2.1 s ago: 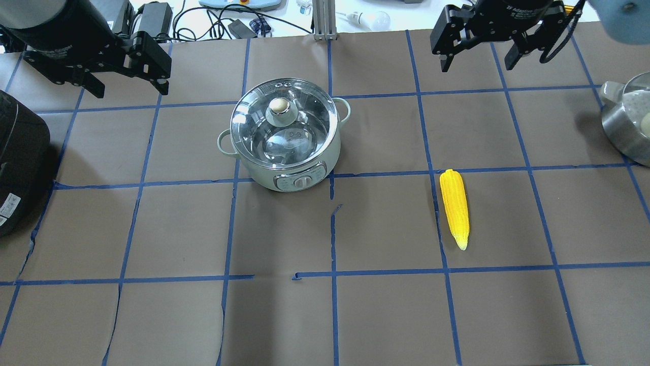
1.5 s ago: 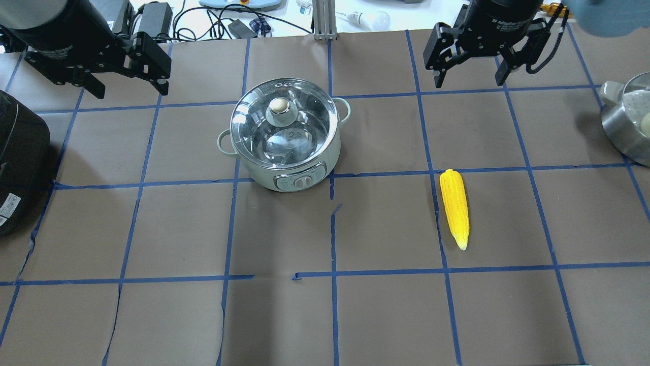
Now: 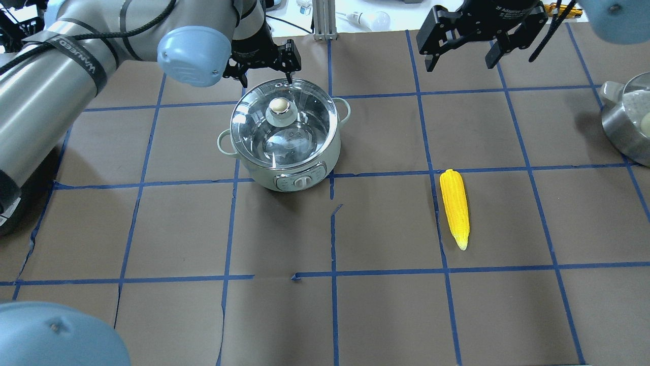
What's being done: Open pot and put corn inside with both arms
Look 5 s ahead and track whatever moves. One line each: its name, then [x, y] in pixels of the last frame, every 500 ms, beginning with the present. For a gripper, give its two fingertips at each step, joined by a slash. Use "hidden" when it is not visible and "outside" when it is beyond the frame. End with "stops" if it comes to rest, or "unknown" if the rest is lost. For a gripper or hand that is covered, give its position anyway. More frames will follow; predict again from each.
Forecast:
glass pot lid: [283, 123] [283, 123] [283, 123] [284, 122] [278, 118] [258, 110] [175, 113] [130, 144] [131, 160] [134, 171] [138, 178]
robot's left gripper: [247, 84]/[288, 80] [262, 99]/[302, 95] [264, 109]/[302, 105] [270, 111]/[298, 108] [272, 107]/[293, 105] [247, 97]/[269, 94] [156, 100]/[179, 97] [113, 133]/[133, 130] [116, 152]/[135, 151] [120, 163]/[138, 163] [124, 167]/[141, 168]
robot's right gripper: [430, 66]/[486, 64] [431, 66]/[486, 63] [430, 66]/[486, 64] [430, 66]/[486, 64] [430, 66]/[486, 64] [432, 67]/[488, 67] [434, 68]/[491, 69] [435, 67]/[491, 70] [436, 68]/[491, 71] [435, 69]/[490, 72] [443, 71]/[499, 74]

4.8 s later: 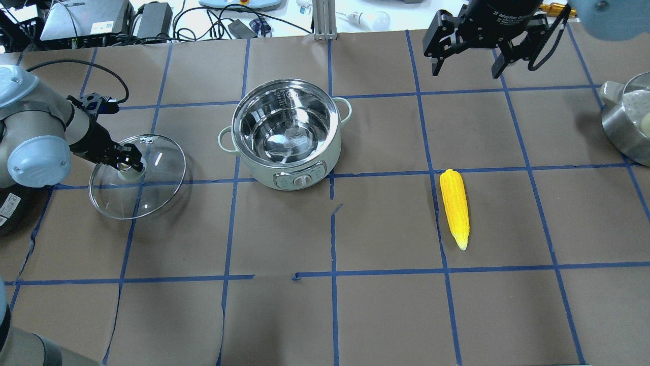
yellow corn cob: [455, 207] [455, 207] [455, 207] [455, 207] [455, 207] [455, 207] [455, 207] [456, 207] [450, 176] [406, 113] [326, 114]
robot's left gripper: [124, 167]/[141, 167] [124, 168]/[142, 168] [122, 168]/[143, 168] [108, 154]/[138, 154] [104, 117]/[142, 118] [99, 116]/[145, 115] [132, 113]/[186, 111] [135, 105]/[191, 104] [137, 107]/[192, 107] stops
robot's right gripper: [437, 70]/[492, 73] [447, 71]/[503, 73] [448, 71]/[503, 73] [440, 71]/[492, 74] [434, 125]/[478, 126] [440, 189]/[476, 191] [439, 208]/[471, 210] [447, 212]/[466, 213] [446, 181]/[463, 181] [398, 119]/[416, 119] [313, 107]/[327, 108]

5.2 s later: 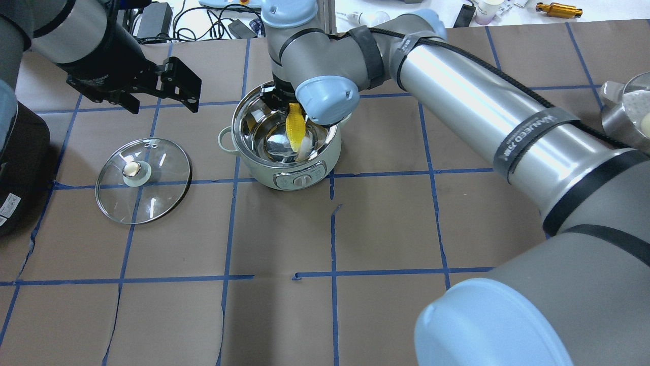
yellow corn cob: [295, 114] [283, 127] [285, 130] stops
robot's right gripper: [292, 114]/[305, 115] [276, 126]/[289, 127] [270, 123]/[307, 124] [318, 94]/[364, 93] [397, 77]/[452, 77] [416, 76]/[473, 77] stops

